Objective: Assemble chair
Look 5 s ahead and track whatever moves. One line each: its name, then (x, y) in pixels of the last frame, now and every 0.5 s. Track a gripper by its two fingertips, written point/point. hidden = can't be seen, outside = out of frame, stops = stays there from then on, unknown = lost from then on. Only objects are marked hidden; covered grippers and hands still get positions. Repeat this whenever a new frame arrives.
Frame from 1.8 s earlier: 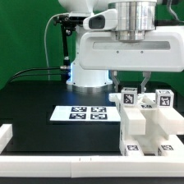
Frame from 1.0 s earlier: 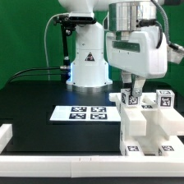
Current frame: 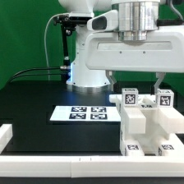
gripper: (120, 91)/(151, 94) (120, 93)/(142, 93) (126, 93)/(138, 94) (128, 92)/(134, 96) (120, 92)/(146, 96) (117, 95)/(150, 95) (126, 95)/(141, 95) (127, 95)/(137, 97) (127, 95)/(134, 98) (118, 95)/(144, 99) (116, 98)/(148, 98)

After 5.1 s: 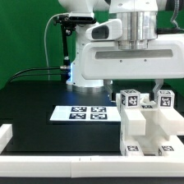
gripper: (116, 100)/(149, 99) (121, 99)/(143, 101) (129, 99)/(138, 102) (131, 101)/(133, 104) (133, 100)/(133, 105) (136, 96)/(138, 105) (128, 93)/(148, 100) (118, 96)/(150, 99) (123, 98)/(142, 100) (124, 99)/(135, 101) (125, 98)/(130, 101)

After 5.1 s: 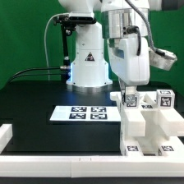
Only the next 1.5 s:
gripper: (126, 98)/(130, 101) (129, 98)/(128, 101) (130, 97)/(127, 103) (132, 97)/(129, 105)

